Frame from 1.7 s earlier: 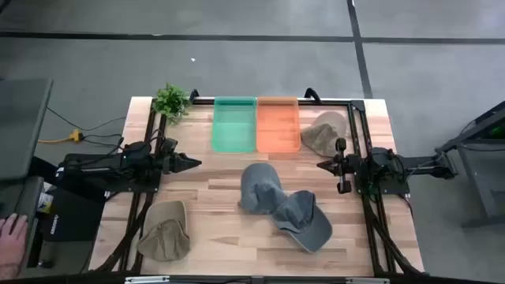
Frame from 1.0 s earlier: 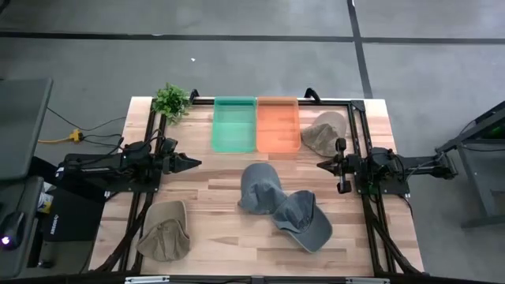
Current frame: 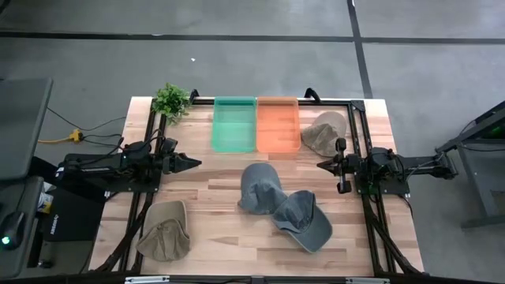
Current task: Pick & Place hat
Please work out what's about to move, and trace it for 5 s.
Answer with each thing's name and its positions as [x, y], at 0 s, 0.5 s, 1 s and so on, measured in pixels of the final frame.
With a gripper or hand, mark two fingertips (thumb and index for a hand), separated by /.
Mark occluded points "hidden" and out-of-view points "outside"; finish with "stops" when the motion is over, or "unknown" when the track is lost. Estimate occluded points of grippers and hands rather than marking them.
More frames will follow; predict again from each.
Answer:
robot's left gripper: [201, 164]/[199, 166] [201, 164]/[199, 166] [201, 163]/[199, 164] [200, 158]/[198, 160] [193, 153]/[193, 153] [197, 156]/[201, 154] [195, 173]/[203, 171] [197, 199]/[207, 195] [192, 210]/[202, 207] [191, 222]/[200, 218] [192, 237]/[202, 228]

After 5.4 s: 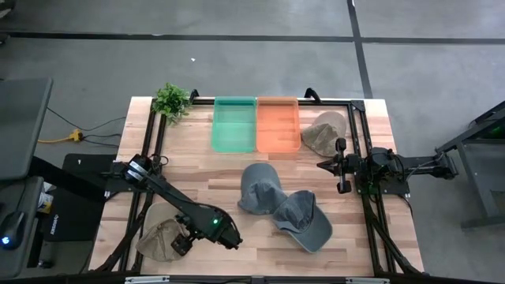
khaki baseball cap: [164, 231] [164, 231] [164, 231] [165, 232] [167, 233] [177, 230] [190, 216] [200, 201] [211, 188] [220, 178] [228, 163]
robot's left gripper: [182, 242]/[195, 228] [178, 240]/[192, 227] [178, 237]/[191, 225] [183, 233]/[190, 226] [188, 229]/[188, 229] [195, 227]/[195, 227] [210, 216]/[210, 216] [218, 204]/[218, 204] [218, 195]/[218, 195] [222, 185]/[222, 185] [227, 170]/[227, 170]

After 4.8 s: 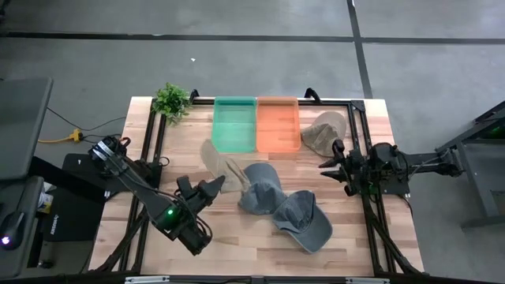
khaki baseball cap: [226, 168] [230, 155] [232, 151] [231, 149] [232, 148] [233, 149] [234, 151] [238, 159] [248, 158] [271, 148] [273, 127]
robot's left gripper: [224, 175]/[224, 175] [230, 159]/[230, 159] [231, 156]/[231, 156] [232, 153]/[232, 153] [233, 153]/[233, 153] [233, 155]/[233, 155] [234, 157]/[234, 156] [234, 159]/[235, 155] [229, 165]/[234, 158] [211, 163]/[220, 157] [198, 145]/[207, 139]
robot's right gripper: [321, 174]/[319, 167] [306, 173]/[304, 156] [275, 171]/[273, 155] [253, 170]/[251, 154] [244, 153]/[245, 137] [248, 151]/[249, 140] [249, 149]/[249, 149] [249, 150]/[249, 150] [255, 140]/[255, 140] [276, 129]/[276, 129] [283, 108]/[283, 108]

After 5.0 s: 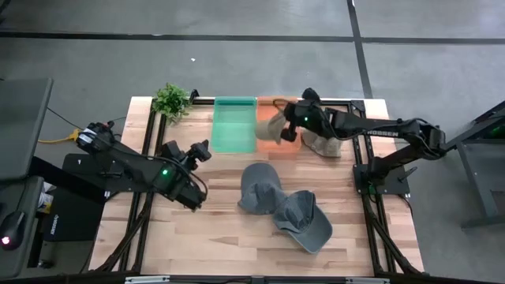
khaki baseball cap: [273, 127] [274, 109] [276, 108] [276, 109] [277, 110] [277, 112] [277, 114] [277, 116] [278, 119] stops
robot's left gripper: [198, 145]/[207, 139] [193, 131]/[202, 124] [190, 129]/[200, 121] [190, 129]/[200, 121] stops
robot's right gripper: [283, 108]/[283, 108] [288, 93]/[288, 93] [285, 96]/[285, 96] [292, 93]/[292, 93] [284, 97]/[285, 97] [276, 105]/[283, 100] [274, 115]/[282, 109] [274, 112]/[282, 106] [287, 113]/[295, 106] [286, 112]/[293, 104] [307, 98]/[307, 98]

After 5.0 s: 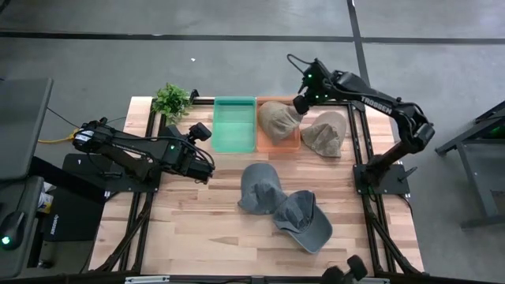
robot's left gripper: [191, 133]/[201, 125] [192, 135]/[203, 127] [193, 136]/[203, 128] [193, 137]/[203, 129] [193, 138]/[203, 130] [198, 139]/[208, 131] [204, 141]/[213, 132] stops
robot's right gripper: [307, 98]/[307, 98] [310, 106]/[310, 106] [301, 115]/[301, 115] [291, 130]/[291, 130] [298, 124]/[298, 124] [327, 111]/[330, 109] [329, 115]/[338, 110] [326, 131]/[327, 120] [319, 131]/[312, 121] [322, 132]/[315, 123] [314, 131]/[308, 121]

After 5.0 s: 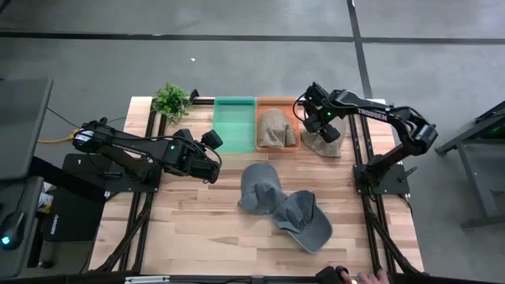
khaki baseball cap: [324, 135] [324, 135] [325, 135] [328, 136] [331, 137] [336, 135] [333, 130] [326, 124] [312, 123] [298, 122] [286, 121]
hand on the right: [342, 273]/[361, 275] [339, 271]/[356, 272] [340, 271]/[355, 271] outside outside outside outside outside outside outside [316, 280]/[326, 274]
robot's left gripper: [204, 143]/[215, 136] [204, 144]/[215, 137] [204, 144]/[215, 137] [204, 145]/[215, 137] [204, 145]/[215, 137] [205, 144]/[216, 137] [205, 144]/[216, 137] [204, 143]/[215, 136] [190, 128]/[201, 123] [180, 127]/[190, 122] [193, 138]/[200, 132]
robot's right gripper: [314, 131]/[308, 121] [314, 136]/[308, 127] [314, 135]/[310, 129] [314, 131]/[314, 130] [321, 135]/[321, 135] [329, 132]/[329, 132] [323, 124]/[323, 124] [317, 115]/[317, 115] [301, 114]/[301, 114] [285, 108]/[285, 108] [274, 115]/[274, 115]

